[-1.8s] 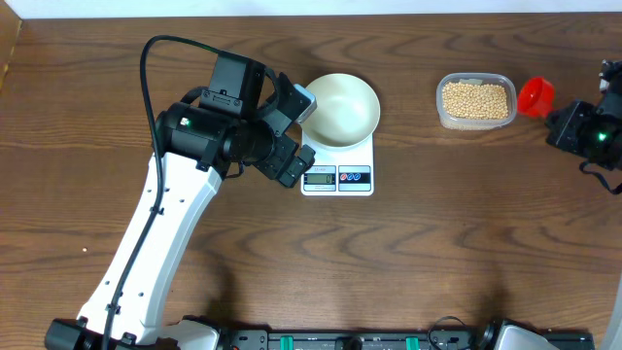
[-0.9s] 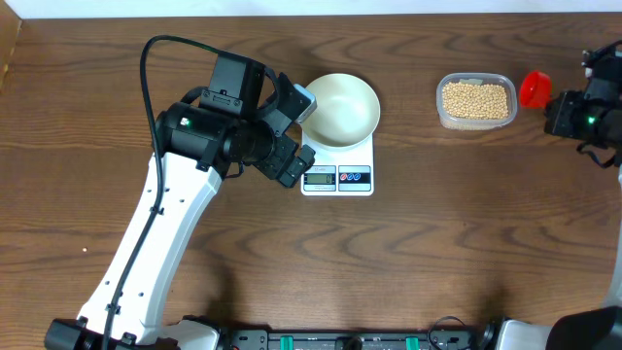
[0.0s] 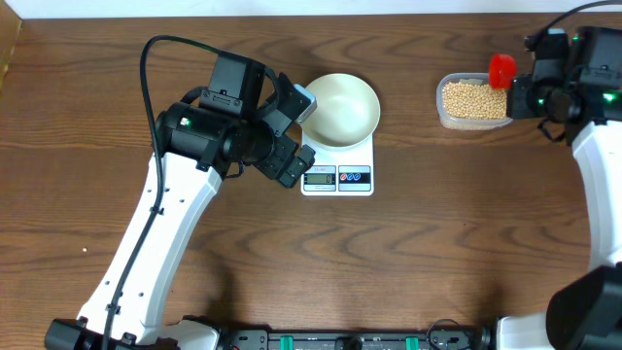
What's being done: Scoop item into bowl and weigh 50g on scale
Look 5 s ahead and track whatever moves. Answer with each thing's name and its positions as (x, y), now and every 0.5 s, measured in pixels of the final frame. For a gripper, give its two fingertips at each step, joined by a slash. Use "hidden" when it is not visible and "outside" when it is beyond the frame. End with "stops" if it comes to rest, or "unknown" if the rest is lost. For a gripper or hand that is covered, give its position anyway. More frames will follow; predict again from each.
red measuring scoop: (504, 75) (504, 87) (502, 95) (495, 98) (484, 103) (482, 104) (480, 103) (485, 102) (488, 96) (486, 81) (455, 69)
robot's right gripper: (513, 89)/(513, 89) (506, 104)/(506, 104) (507, 107)/(507, 107) (497, 112)/(497, 112) (484, 114)/(484, 114) (484, 117)/(484, 117) (484, 115)/(484, 115) (501, 116)/(501, 116) (510, 113)/(510, 113) (508, 102)/(508, 102) (485, 93)/(485, 93)

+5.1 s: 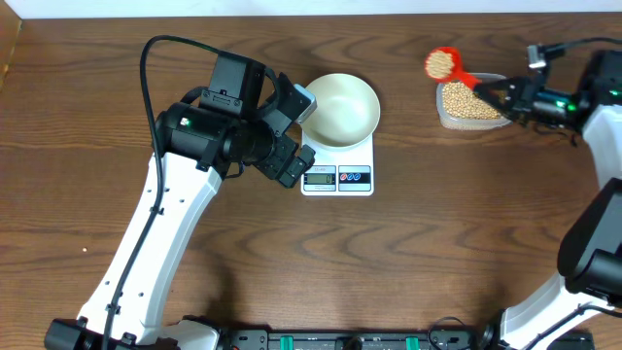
red measuring scoop: (448, 67) (384, 69) (367, 76) (350, 82) (342, 90) (348, 87) (346, 84) (382, 74) (465, 74) (485, 97) (502, 92)
robot's right gripper: (473, 89)/(473, 89) (413, 88)/(413, 88) (381, 99)/(381, 99) (376, 98)/(376, 98) (362, 108)/(362, 108) (364, 107)/(364, 107) (365, 106)/(365, 106) (400, 86)/(400, 86) (484, 100)/(484, 100) (490, 113)/(490, 113) (505, 110)/(505, 110)

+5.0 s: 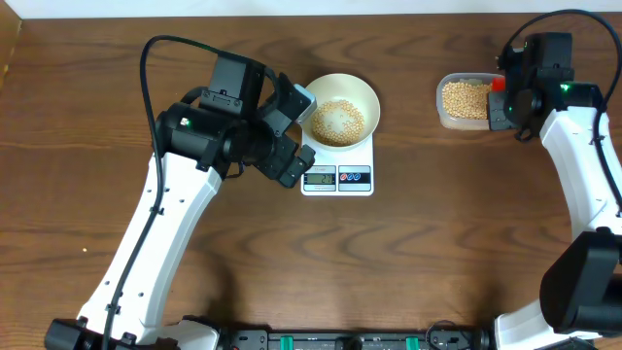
red measuring scoop: (502, 92) (502, 95) (492, 97) (489, 100) (487, 103) (486, 103) (480, 100) (472, 98) (489, 102) stops
robot's right gripper: (505, 110)/(505, 110) (505, 115)/(505, 115) (488, 118)/(488, 118) (478, 117)/(478, 117) (493, 115)/(493, 115) (492, 116)/(492, 116) (487, 115)/(487, 115) (481, 114)/(481, 114) (509, 119)/(509, 119) (517, 120)/(517, 120) (515, 119)/(515, 119)

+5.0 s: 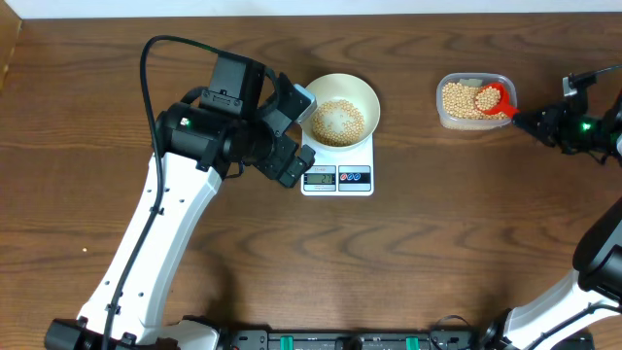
red measuring scoop: (493, 100) (493, 100) (493, 100) (491, 99) (487, 93) (466, 86) (424, 80) (377, 84) (357, 90) (353, 92) (349, 94)
robot's right gripper: (515, 119)/(515, 119) (515, 119)/(515, 119) (515, 119)/(515, 119) (512, 120)/(512, 120) (514, 114)/(514, 114) (495, 108)/(495, 108) (451, 101)/(451, 101) (402, 101)/(402, 101) (379, 110)/(379, 110) stops

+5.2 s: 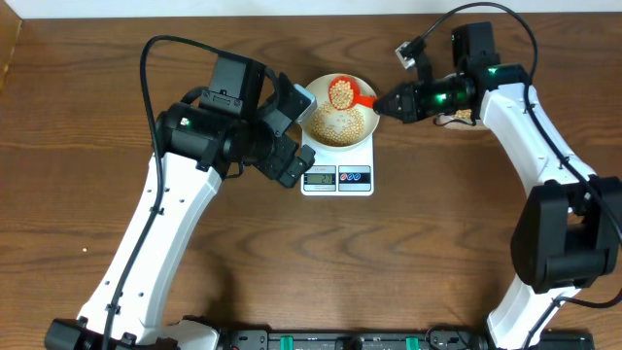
red measuring scoop: (347, 94) (347, 96) (347, 97) (345, 102) (345, 103) (347, 90) (348, 83) (345, 84) (367, 64) (396, 39) (428, 42)
robot's right gripper: (375, 107)/(375, 107) (373, 108)/(373, 108) (374, 109)/(374, 109) (377, 109)/(377, 109) (367, 114)/(367, 114) (373, 98)/(373, 98) (371, 98)/(371, 98) (368, 99)/(368, 99) (371, 87)/(371, 87) (422, 65)/(422, 65) (463, 66)/(463, 66)

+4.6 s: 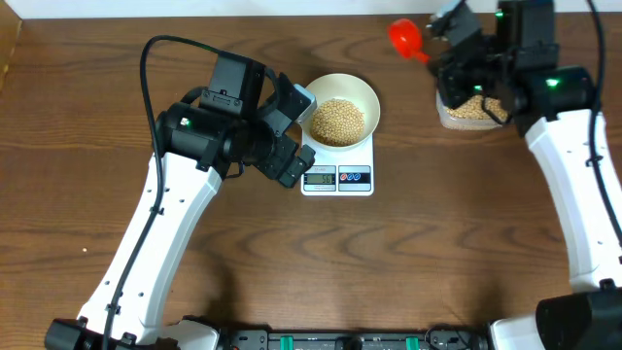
red measuring scoop: (408, 41) (433, 42) (458, 44) (473, 45) (473, 46) (473, 48) (473, 48) (474, 49) (475, 58) (475, 64) (473, 76)
robot's right gripper: (434, 66)/(434, 66) (468, 66)/(468, 66) (487, 69)/(487, 69) (491, 69)/(491, 69) (491, 69)/(491, 69) (491, 71)/(491, 71) (491, 71)/(491, 71) (491, 72)/(491, 72) (492, 79)/(492, 79) (492, 82)/(492, 82) (487, 91)/(487, 91)

